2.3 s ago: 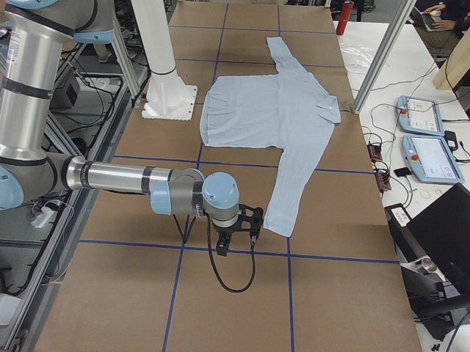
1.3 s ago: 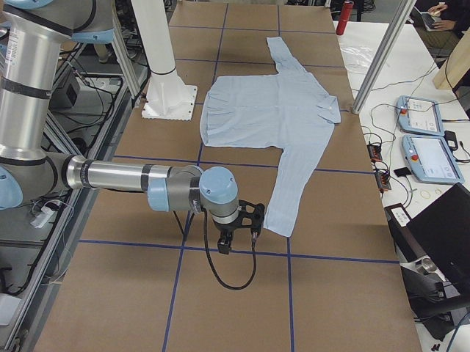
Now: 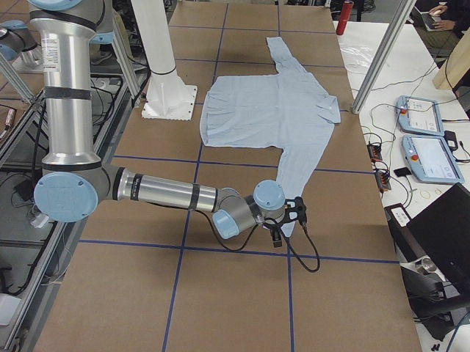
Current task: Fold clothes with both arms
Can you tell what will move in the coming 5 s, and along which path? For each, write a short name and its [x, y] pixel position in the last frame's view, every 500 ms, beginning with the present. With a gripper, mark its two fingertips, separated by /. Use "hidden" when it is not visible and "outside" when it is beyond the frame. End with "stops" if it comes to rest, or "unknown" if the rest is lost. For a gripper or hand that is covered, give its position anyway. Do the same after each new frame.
light blue shirt: [275, 121] [275, 121] [275, 121] [275, 121] [275, 121] [275, 121] [275, 120] [274, 117] [274, 114] [272, 111] [270, 109]
robot's right gripper: [273, 217]/[277, 241] [274, 209]/[276, 230] [270, 213]/[271, 233] [268, 217]/[269, 233] [267, 217]/[268, 230] [267, 222]/[268, 225] [274, 217]/[274, 218] [286, 178]/[286, 179] [292, 113]/[292, 114] [287, 80]/[287, 80] [284, 80]/[284, 80]

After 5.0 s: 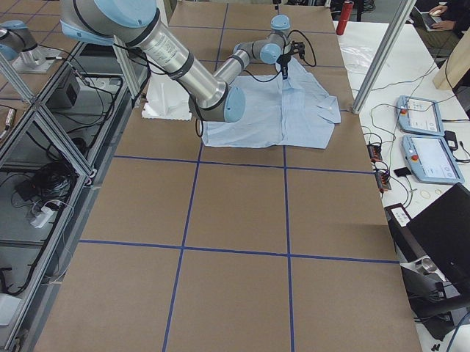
robot's left gripper: [279, 5]/[276, 10] [279, 5]/[276, 11] [280, 5]/[277, 11] [279, 14]/[279, 20] [269, 32]/[272, 36] [266, 34]/[268, 38] [267, 36]/[268, 39] stops
robot's right gripper: [284, 79]/[284, 80] [281, 78]/[282, 80] [276, 63]/[279, 74] [274, 68]/[275, 78] [276, 92]/[278, 103] [274, 101]/[277, 113] [273, 103]/[276, 116] stops

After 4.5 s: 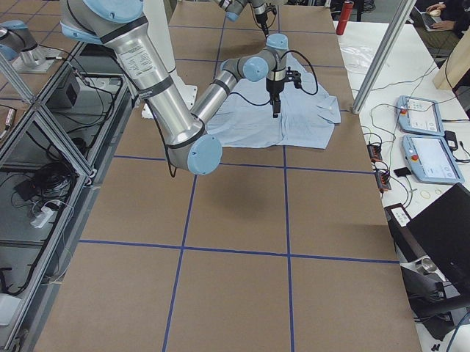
robot's left gripper: [267, 39]/[267, 40] [268, 39]/[268, 39] [276, 38]/[276, 38] [291, 37]/[291, 37] [299, 48]/[299, 48] [304, 64]/[304, 64] [290, 88]/[290, 88] [276, 107]/[285, 109] [265, 93]/[273, 96] [252, 65]/[255, 70] [248, 57]/[250, 63]
robot's right gripper: [272, 105]/[275, 117] [271, 106]/[274, 119] [272, 114]/[275, 128] [274, 131]/[279, 145] [273, 143]/[278, 159] [270, 150]/[275, 166] [270, 150]/[275, 167] [273, 146]/[278, 162] [268, 136]/[271, 153] [247, 131]/[247, 147] [224, 130]/[222, 145]

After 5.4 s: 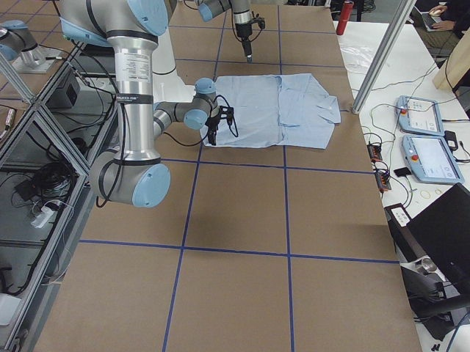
robot's left gripper: [247, 57]/[250, 63] [247, 57]/[249, 63] [247, 57]/[249, 63] [247, 57]/[249, 63] [247, 58]/[249, 63] [247, 58]/[249, 64] [237, 60]/[239, 67] [223, 67]/[225, 74] [216, 73]/[218, 81] [220, 73]/[222, 81] [222, 74]/[224, 82]
robot's right gripper: [216, 130]/[214, 145] [214, 131]/[212, 144] [213, 134]/[211, 147] [212, 137]/[210, 149] [210, 142]/[210, 146] [212, 142]/[212, 142] [215, 136]/[215, 136] stops

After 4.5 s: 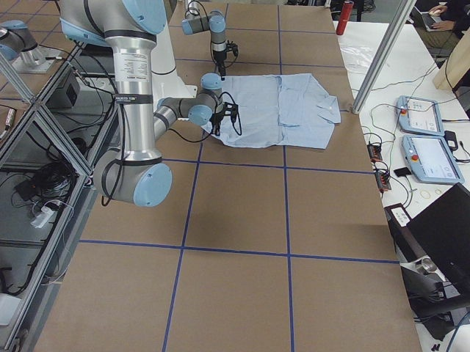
light blue shirt: [269, 111] [269, 111] [269, 111] [269, 110] [270, 110] [273, 109] [277, 109] [285, 109] [293, 109] [301, 109] [302, 110]
robot's left gripper: [220, 73]/[223, 81] [222, 74]/[224, 82] [222, 77]/[224, 82] [223, 79]/[223, 80] [223, 78]/[223, 78] [228, 71]/[228, 71] [231, 69]/[231, 69] [237, 65]/[237, 65] [264, 55]/[264, 55] [297, 57]/[297, 57] [311, 62]/[311, 62]
robot's right gripper: [218, 135]/[218, 135] [218, 135]/[218, 135] [219, 135]/[218, 135] [219, 135]/[219, 135] [219, 135]/[219, 136] [228, 131]/[228, 132] [236, 129]/[235, 129] [243, 122]/[243, 122] [266, 115]/[266, 115] [302, 117]/[301, 117] [312, 125]/[312, 125]

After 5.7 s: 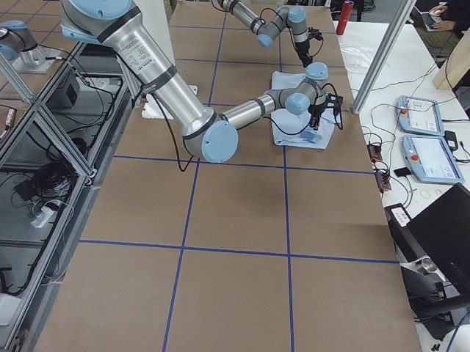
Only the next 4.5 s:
light blue shirt: [303, 111] [303, 111] [303, 111] [303, 111] [297, 113] [278, 122] [259, 130] [243, 137] [238, 138] [234, 138]
robot's left gripper: [304, 67]/[308, 70] [298, 59]/[305, 65] [295, 55]/[302, 61] [295, 54]/[302, 60] [295, 54]/[302, 60] [292, 51]/[298, 57] [288, 52]/[294, 57] [284, 54]/[291, 59] [268, 68]/[273, 74] [259, 85]/[263, 91]
robot's right gripper: [317, 125]/[316, 129] [309, 118]/[305, 132] [293, 128]/[289, 142] [287, 134]/[284, 144] [278, 139]/[278, 139] [248, 147]/[248, 148] [206, 146]/[206, 146] [174, 137]/[174, 137] [191, 119]/[190, 129] [217, 112]/[215, 128]

